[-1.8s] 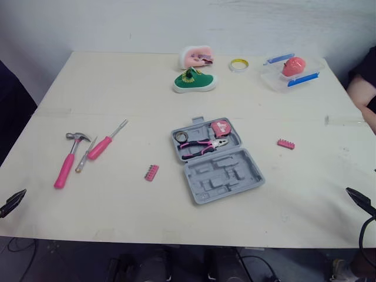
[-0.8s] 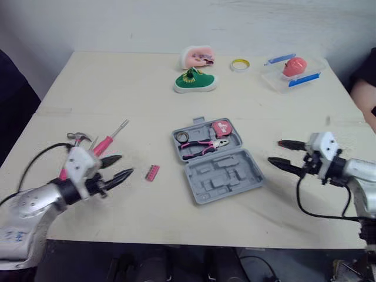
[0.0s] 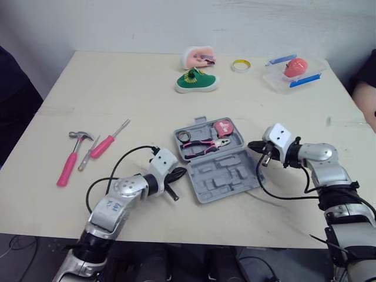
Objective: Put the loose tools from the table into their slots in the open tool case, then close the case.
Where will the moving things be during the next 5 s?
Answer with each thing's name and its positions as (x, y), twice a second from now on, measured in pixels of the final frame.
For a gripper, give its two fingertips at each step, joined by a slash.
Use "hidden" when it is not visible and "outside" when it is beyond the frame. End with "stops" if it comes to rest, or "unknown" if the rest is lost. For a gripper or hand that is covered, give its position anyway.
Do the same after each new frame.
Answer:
grey tool case: (219, 160) (219, 163) (213, 180) (211, 185) (213, 186) (213, 186) (211, 185) stops
left gripper: (186, 169)/(187, 170) (188, 162)/(189, 164) (180, 170)/(182, 172) (172, 174)/(173, 176) (120, 171)/(125, 177) outside outside (58, 162)/(84, 169) (79, 152)/(95, 157) (85, 155)/(93, 158) (89, 157)/(91, 158)
right gripper: (247, 146)/(248, 143) (245, 152)/(247, 150) (242, 174)/(243, 172) (247, 183)/(249, 180) (298, 184)/(304, 176) (355, 198)/(364, 183) (318, 188)/(332, 165) (265, 172)/(283, 142) (247, 175)/(262, 142) stops

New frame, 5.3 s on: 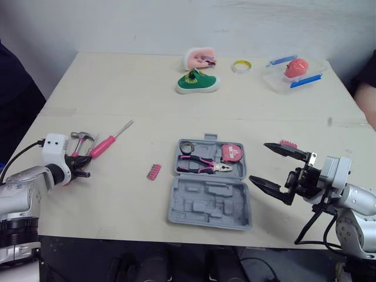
clear tester screwdriver: (88, 156) (117, 130) (153, 149) (190, 179) (205, 186) (205, 182) stops
pink-handled hammer: (73, 157) (76, 155) (77, 154) (78, 154) (80, 152) (81, 151) (82, 151) stops
left gripper: (89, 156)/(92, 158) (117, 131)/(119, 135) (150, 149)/(152, 153) (184, 178)/(186, 181) (197, 184)/(199, 188) (198, 181)/(200, 184) (201, 184)/(204, 188) (204, 184)/(207, 188) (207, 180)/(209, 184) (210, 176)/(212, 179) (211, 178)/(212, 181)
right gripper: (248, 177)/(263, 144) (262, 183)/(276, 149) (262, 187)/(275, 153) (260, 192)/(272, 158) (258, 196)/(269, 162) (258, 200)/(269, 166) (261, 203)/(272, 170) (264, 207)/(275, 174) (265, 210)/(276, 178) (267, 214)/(278, 182) (265, 210)/(276, 178)

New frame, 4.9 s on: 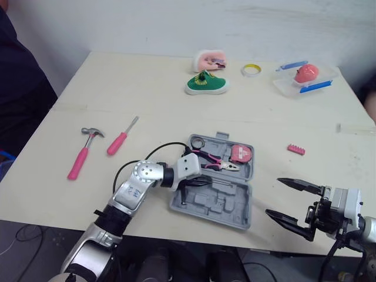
grey tool case: (214, 182) (213, 184) (213, 184) (211, 184) (209, 184) (207, 184) (205, 183) (204, 183) (204, 183) (208, 183) (212, 183)
clear tester screwdriver: (206, 180) (205, 181) (204, 181) (202, 181) (200, 181) (198, 181) (197, 181) (196, 180) (196, 180) (199, 180) (203, 180)
pink-handled hammer: (83, 152) (84, 155) (82, 156) (79, 157) (75, 159) (72, 160) (70, 160) (69, 160) (69, 160) (95, 129) (170, 144)
pink bit holder: hidden hidden (159, 173) (157, 173) (155, 174) (153, 174) (152, 174) (151, 174) (151, 174) (154, 173) (157, 172)
left gripper: (211, 178)/(212, 181) (204, 173)/(205, 179) (183, 153)/(185, 168) (115, 161)/(118, 174) (40, 173)/(45, 182) (14, 175)/(24, 182) (43, 168)/(63, 171) (61, 163)/(82, 165) (65, 163)/(77, 165) (89, 132)/(97, 139) (161, 142)/(163, 154)
right gripper: (265, 210)/(277, 179) (267, 205)/(280, 174) (282, 200)/(299, 170) (307, 208)/(328, 180) (334, 217)/(359, 191) (325, 215)/(350, 187) (277, 200)/(293, 166) (251, 196)/(261, 159) (253, 205)/(261, 168) (255, 202)/(263, 167) (267, 204)/(278, 171)

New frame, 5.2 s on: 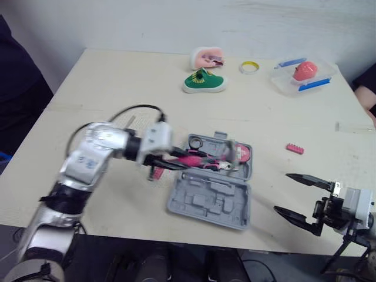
pink-handled hammer: (200, 160) (206, 175) (212, 191) (218, 192) (214, 192) (214, 192) (214, 192) (214, 192) (214, 193) (216, 197) (217, 195)
left gripper: (191, 155)/(190, 168) (197, 169)/(196, 181) (203, 184)/(203, 194) (209, 186)/(209, 195) (214, 182)/(214, 200) (216, 185)/(216, 197) (217, 188)/(217, 194) (219, 190)/(218, 192) (220, 190)/(219, 193) (221, 193)/(220, 196) (211, 173)/(211, 181)
right gripper: (274, 207)/(286, 175) (275, 212)/(287, 180) (276, 217)/(289, 185) (275, 219)/(288, 186) (274, 218)/(288, 186) (272, 216)/(286, 184) (270, 213)/(284, 182) (269, 212)/(283, 181) (268, 211)/(282, 180) (269, 212)/(283, 181) (277, 209)/(292, 178)

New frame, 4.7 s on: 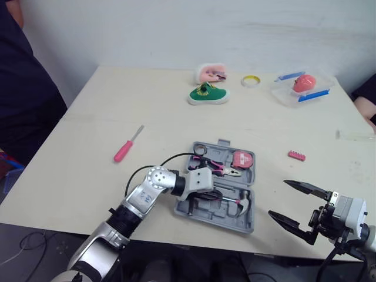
grey tool case: (217, 187) (218, 184) (216, 183) (212, 182) (209, 181) (212, 181) stops
clear tester screwdriver: (210, 184) (210, 181) (207, 180) (203, 180) (200, 179) (203, 179) (205, 179) stops
pink-handled hammer: (217, 197) (217, 193) (214, 193) (210, 192) (208, 192) (210, 192) (212, 192) stops
pink bit holder: hidden (164, 172) (162, 172) (157, 172) (155, 173) (158, 171) (159, 171) (162, 170) (162, 169) (163, 165) (172, 183)
left gripper: (223, 194)/(222, 197) (203, 159)/(204, 171) (85, 128)/(105, 150) (26, 157)/(53, 170) (56, 157)/(84, 167) (124, 166)/(149, 176) (143, 170)/(166, 180) (148, 166)/(171, 176) (156, 168)/(166, 173) (159, 163)/(164, 170) (170, 178)/(170, 188)
right gripper: (268, 211)/(283, 180) (283, 207)/(297, 176) (325, 201)/(345, 173) (343, 204)/(367, 182) (313, 187)/(335, 162) (274, 188)/(287, 158) (260, 185)/(272, 154) (259, 187)/(272, 157) (259, 188)/(272, 157) (258, 192)/(270, 161) (256, 194)/(267, 163)

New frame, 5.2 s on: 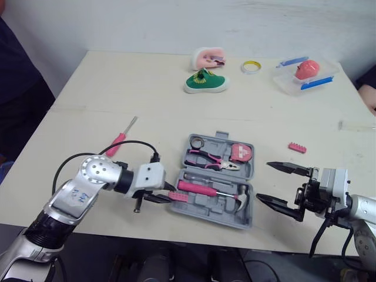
pink bit holder: (178, 196) (186, 197) (189, 195) (187, 194) (189, 194) (189, 194) (188, 195) (186, 195) (186, 195) (182, 197) (182, 196)
left gripper: (176, 190)/(174, 201) (183, 192)/(182, 201) (185, 191)/(184, 199) (193, 172)/(188, 199) (186, 183)/(185, 186) (186, 191)/(186, 194) (191, 189)/(190, 191) (111, 157)/(125, 175) (36, 180)/(63, 189) (112, 150)/(128, 173) (146, 145)/(158, 174)
right gripper: (256, 194)/(266, 163) (255, 202)/(264, 170) (256, 212)/(263, 180) (257, 217)/(263, 183) (258, 216)/(265, 184) (258, 218)/(266, 185) (260, 215)/(269, 183) (326, 206)/(350, 186) (354, 222)/(375, 203) (304, 179)/(323, 162) (286, 156)/(304, 143)

